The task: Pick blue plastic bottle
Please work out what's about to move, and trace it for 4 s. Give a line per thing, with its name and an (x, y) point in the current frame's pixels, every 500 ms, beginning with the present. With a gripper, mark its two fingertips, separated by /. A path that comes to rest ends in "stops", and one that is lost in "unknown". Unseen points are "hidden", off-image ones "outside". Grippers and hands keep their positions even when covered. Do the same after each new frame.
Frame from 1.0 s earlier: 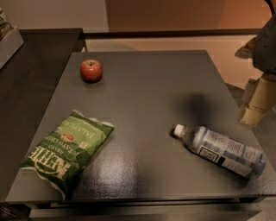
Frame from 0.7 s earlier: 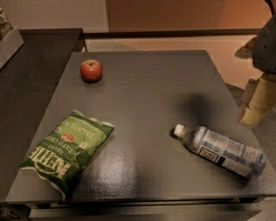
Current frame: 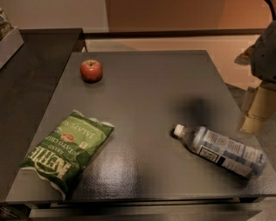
blue plastic bottle: (223, 151) (223, 151) (223, 151) (223, 151) (223, 151) (223, 150) (223, 147) (225, 134) (230, 116)
robot gripper: (244, 135)/(237, 62) (237, 151)/(231, 79) (230, 167)/(226, 97) (227, 178)/(223, 108) (223, 181)/(220, 118) (220, 175)/(217, 125) (219, 161)/(216, 131) (221, 149)/(218, 119) (223, 132)/(220, 101)

